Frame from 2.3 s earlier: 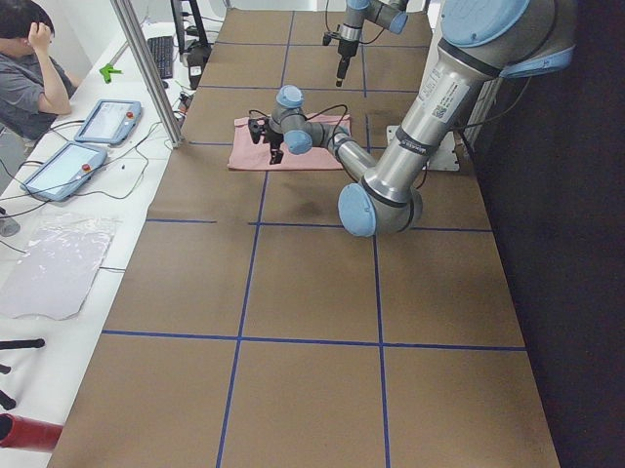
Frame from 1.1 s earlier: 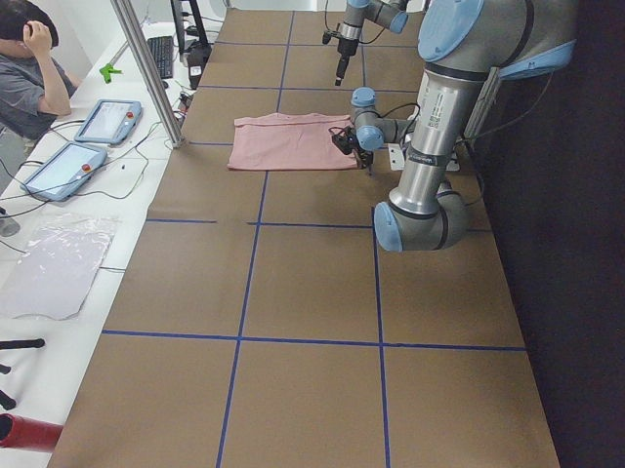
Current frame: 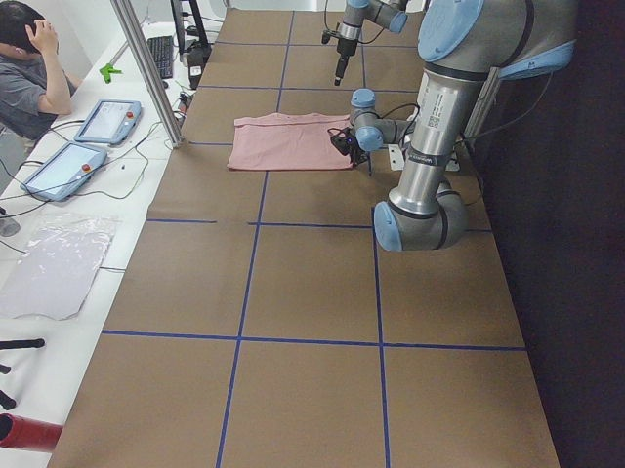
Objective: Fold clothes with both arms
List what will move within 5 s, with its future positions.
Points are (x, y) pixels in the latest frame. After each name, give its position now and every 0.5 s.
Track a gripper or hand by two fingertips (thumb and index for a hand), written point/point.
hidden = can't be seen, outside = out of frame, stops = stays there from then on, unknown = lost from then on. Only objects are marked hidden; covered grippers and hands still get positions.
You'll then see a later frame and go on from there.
human hand: (26, 27)/(37, 20) (25, 29)/(33, 21) (23, 31)/(29, 23) (20, 33)/(25, 24) (19, 32)/(23, 23) (19, 30)/(26, 21) (19, 28)/(28, 18) (18, 28)/(27, 18) (17, 29)/(25, 19) (15, 30)/(23, 19) (14, 31)/(20, 21)
robot's right gripper: (336, 87)/(339, 80) (336, 88)/(340, 81) (336, 105)/(342, 96) (340, 115)/(347, 105) (343, 121)/(350, 110) (341, 126)/(348, 115) (339, 127)/(347, 116) (339, 127)/(347, 116) (341, 126)/(345, 120) (343, 124)/(343, 123) (341, 119)/(341, 118)

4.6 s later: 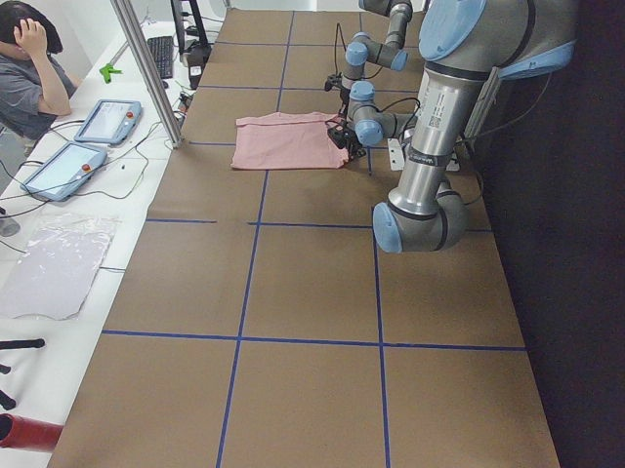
pink garment: (291, 141) (301, 142) (311, 144) (317, 145) (313, 146) (308, 147) (301, 147) (290, 146) (283, 145) stops
human hand: (15, 30)/(22, 20) (14, 31)/(20, 21) (12, 32)/(17, 23) (12, 33)/(15, 24) (14, 32)/(18, 22) (15, 31)/(21, 19) (13, 32)/(19, 21) (9, 34)/(13, 25) stops
robot's left gripper: (350, 160)/(350, 160) (353, 155)/(353, 155) (376, 144)/(375, 144) (380, 143)/(380, 143) (369, 143)/(369, 142) (354, 146)/(353, 146) (345, 148)/(345, 147) (296, 154)/(296, 153) (264, 170)/(260, 162) (260, 174)/(252, 154) (248, 171)/(245, 149)
robot's right gripper: (342, 123)/(343, 123) (341, 117)/(342, 117) (349, 112)/(350, 111) (362, 108)/(362, 108) (353, 112)/(353, 111) (333, 110)/(333, 110) (318, 113)/(319, 112) (283, 118)/(284, 118) (251, 122)/(254, 120) (238, 115)/(246, 107) (238, 86)/(243, 75)

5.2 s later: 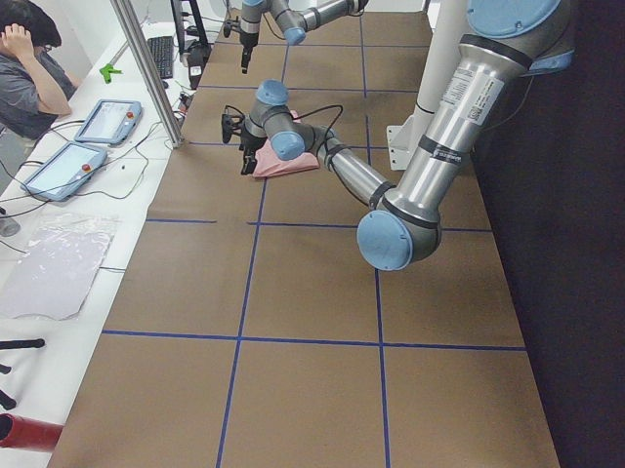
human hand: (3, 35)/(8, 26) (4, 34)/(8, 26) (6, 34)/(11, 25) (13, 33)/(17, 24) (19, 32)/(24, 23) (23, 31)/(28, 22) (22, 29)/(30, 22) (20, 28)/(31, 22) (18, 28)/(29, 22) (13, 30)/(21, 20) (8, 31)/(18, 21)
robot's left gripper: (241, 175)/(241, 153) (215, 214)/(226, 192) (224, 272)/(243, 247) (242, 313)/(259, 285) (256, 326)/(274, 295) (265, 337)/(280, 304) (263, 337)/(278, 304) (257, 343)/(269, 309) (259, 344)/(263, 309) (260, 343)/(262, 308) (260, 339)/(262, 304)
robot's right gripper: (246, 71)/(248, 59) (273, 34)/(272, 23) (294, 17)/(293, 9) (299, 13)/(299, 6) (302, 14)/(301, 7) (306, 12)/(306, 5) (310, 8)/(310, 1) stops

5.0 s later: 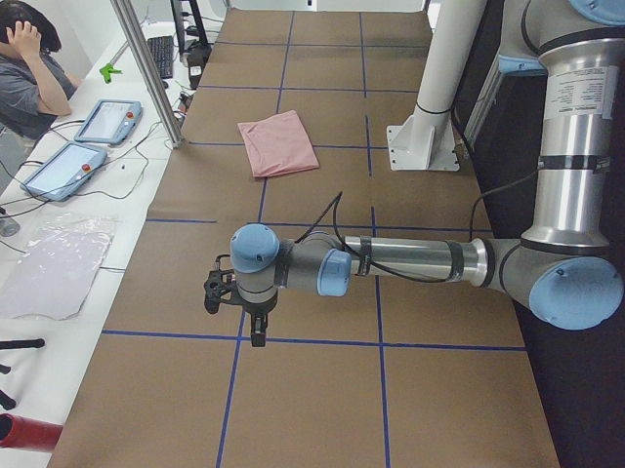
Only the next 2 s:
human hand: (8, 31)/(18, 21) (8, 32)/(14, 22) (17, 29)/(27, 23) (27, 26)/(41, 23) (24, 28)/(33, 22)

